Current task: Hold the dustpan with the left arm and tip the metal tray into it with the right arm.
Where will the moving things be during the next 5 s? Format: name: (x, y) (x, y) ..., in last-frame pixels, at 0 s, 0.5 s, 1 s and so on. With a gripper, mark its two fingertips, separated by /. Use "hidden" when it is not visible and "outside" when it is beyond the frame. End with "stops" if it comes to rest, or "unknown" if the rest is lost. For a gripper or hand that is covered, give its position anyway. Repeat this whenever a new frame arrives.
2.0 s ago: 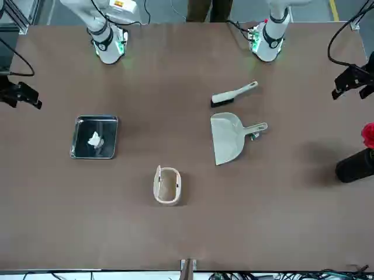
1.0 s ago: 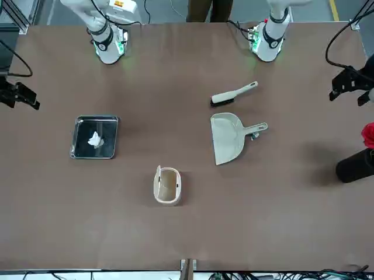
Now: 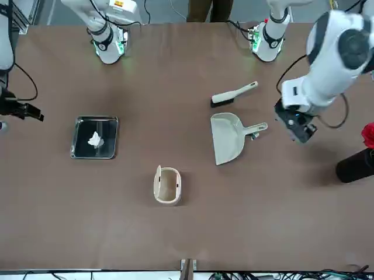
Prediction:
pale green dustpan: (231, 137) (231, 137) (231, 137) (231, 137) (231, 137) (231, 137) (231, 137) (231, 140) (227, 141) (211, 129) (193, 125)
left gripper: (43, 120)/(24, 118) (53, 125)/(36, 125) (63, 130)/(48, 132) (73, 135)/(60, 138) (75, 137)/(66, 140) (77, 138)/(72, 141) (78, 141)/(75, 142) (79, 142)/(76, 142) (79, 144)/(76, 144) (73, 145)/(70, 145) (70, 139)/(66, 139)
right gripper: (277, 120)/(292, 132) (271, 123)/(283, 134) (266, 126)/(273, 135) (260, 129)/(264, 136) (259, 129)/(263, 136) (258, 129)/(262, 136) (257, 130)/(261, 137) (258, 133)/(262, 139) (256, 133)/(259, 139) (240, 124)/(242, 131) (222, 119)/(224, 126)

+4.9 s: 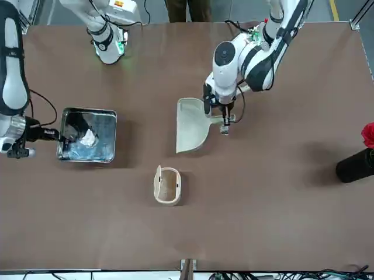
metal tray: (87, 135) (101, 133) (118, 128) (132, 122) (140, 116) (145, 113) (147, 113) (148, 114) (148, 115) (145, 117) (133, 118)
crumpled white paper: (88, 138) (102, 137) (132, 139) (152, 138) (160, 131) (165, 126) (167, 124) (169, 122) (171, 120) stops
pale green dustpan: (196, 124) (181, 131) (176, 133) stops
left gripper: (67, 140)/(64, 140) (79, 136)/(75, 136) (98, 126)/(94, 127) (115, 116)/(111, 118) (127, 107)/(124, 110) (136, 101)/(133, 104) (139, 99)/(136, 102) (143, 98)/(140, 100) (143, 99)/(140, 101) (138, 103)/(135, 106) (121, 107)/(118, 109)
right gripper: (226, 118)/(227, 125) (208, 124)/(209, 131) (202, 124)/(203, 131) stops

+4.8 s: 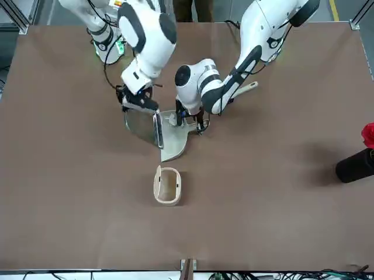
metal tray: (143, 118) (117, 117) (94, 119) (79, 122) (79, 125) (86, 126) (94, 128) (96, 128) (97, 129) (99, 132) (100, 132)
crumpled white paper: (173, 119) (173, 120) (173, 119) (176, 110) (186, 115) (201, 132) (202, 145) (199, 161) (192, 174) (187, 177) (182, 173)
pale green dustpan: (176, 134) (176, 135) (177, 134) (180, 127) (192, 132) (211, 148) (214, 163) (213, 178) (207, 188) (204, 188) (199, 181)
left gripper: (135, 106)/(132, 108) (100, 108)/(96, 110) (71, 115)/(67, 116) (57, 123)/(53, 123) (60, 126)/(56, 126) (68, 128)/(65, 128) (77, 130)/(74, 130) (81, 130)/(77, 130) (80, 130)/(76, 131) (79, 132)/(76, 134) (79, 134)/(77, 135)
right gripper: (200, 124)/(201, 131) (200, 124)/(201, 131) (202, 122)/(203, 129) (207, 112)/(209, 119) (225, 113)/(227, 120) (249, 123)/(253, 130) (254, 133)/(258, 140) (248, 144)/(252, 150) (238, 150)/(242, 156) (232, 148)/(236, 153) (225, 142)/(229, 148)

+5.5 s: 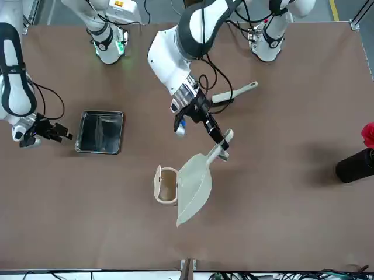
pale green dustpan: (198, 183) (200, 173) (203, 163) (211, 151) (225, 143) (232, 144) (229, 141) stops
left gripper: (72, 139)/(61, 142) (60, 128)/(43, 130) (48, 117)/(25, 118) (39, 109)/(13, 109) (36, 106)/(10, 106) (36, 103)/(9, 103) stops
right gripper: (222, 143)/(226, 149) (229, 138)/(232, 144) (235, 133)/(239, 140) (247, 128)/(250, 135) (261, 129)/(265, 136) (265, 136)/(268, 143) (260, 135)/(263, 142) (256, 134)/(259, 141) (257, 134)/(261, 141) (260, 132)/(265, 139) (276, 117)/(289, 122)

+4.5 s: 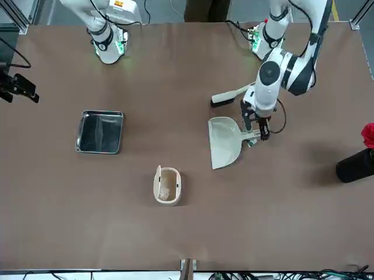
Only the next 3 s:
right gripper: (260, 132)/(265, 139) (276, 117)/(289, 122) (293, 101)/(313, 105) (322, 86)/(351, 90) (323, 88)/(353, 90) (328, 89)/(356, 89) (324, 94)/(351, 94)

